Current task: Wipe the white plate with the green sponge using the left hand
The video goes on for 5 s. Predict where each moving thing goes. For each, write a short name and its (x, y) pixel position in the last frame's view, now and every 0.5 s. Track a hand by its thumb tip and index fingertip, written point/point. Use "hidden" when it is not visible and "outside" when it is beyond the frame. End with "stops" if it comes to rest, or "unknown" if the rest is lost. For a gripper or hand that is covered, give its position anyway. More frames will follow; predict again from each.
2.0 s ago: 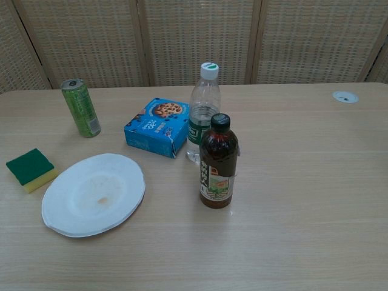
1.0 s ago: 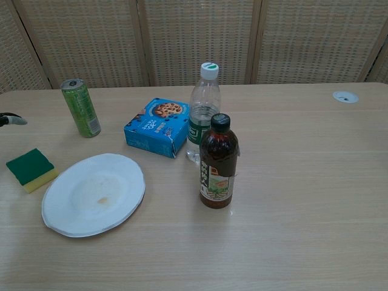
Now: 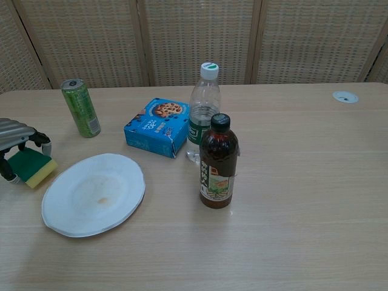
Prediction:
green and yellow sponge: (32, 167) (62, 154) (99, 190) (92, 192) (98, 197) (90, 188) (89, 192) (90, 181) (102, 193) (98, 174) (105, 199)
white plate: (93, 195) (93, 195) (93, 195) (92, 193) (97, 198) (90, 189) (96, 200) (96, 200) (95, 196) (78, 190) (78, 192)
left robot hand: (23, 182)/(47, 156) (50, 175)/(79, 144) (87, 211)/(119, 183) (82, 212)/(111, 184) (86, 217)/(117, 189) (80, 208)/(109, 181) (77, 213)/(108, 185) (80, 201)/(109, 174) (91, 213)/(121, 186) (89, 195)/(116, 167) (96, 219)/(125, 192)

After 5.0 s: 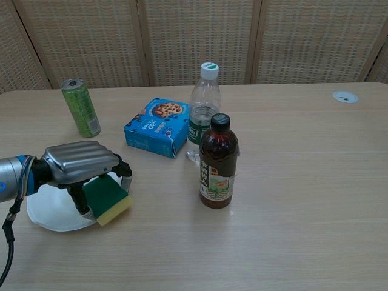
green and yellow sponge: (105, 199) (100, 198) (105, 201) (107, 190) (107, 198) (106, 185) (107, 192) (116, 181) (118, 198) (113, 199) (108, 191)
white plate: (78, 192) (80, 193) (86, 197) (91, 195) (89, 194) (91, 193) (92, 193) (98, 195) stops
left robot hand: (96, 219)/(125, 192) (91, 218)/(117, 185) (97, 222)/(122, 189) (99, 211)/(123, 177) (100, 217)/(123, 184) (99, 204)/(121, 170) (101, 210)/(123, 178) (109, 200)/(131, 166) (113, 217)/(134, 184) (108, 218)/(129, 185) (102, 210)/(123, 176)

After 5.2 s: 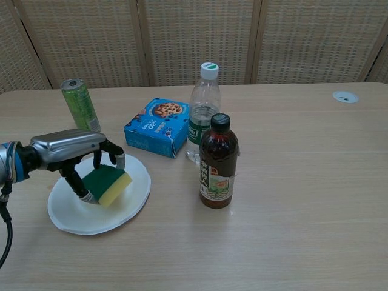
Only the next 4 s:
green and yellow sponge: (105, 185) (104, 186) (116, 192) (124, 190) (86, 162) (34, 160) (35, 178) (45, 178) (44, 178)
left robot hand: (99, 204)/(120, 170) (98, 205)/(118, 172) (111, 211)/(131, 178) (119, 208)/(139, 174) (83, 180)/(101, 146) (33, 175)/(53, 147) (31, 194)/(62, 159) (27, 182)/(66, 131) (4, 161)/(41, 104)

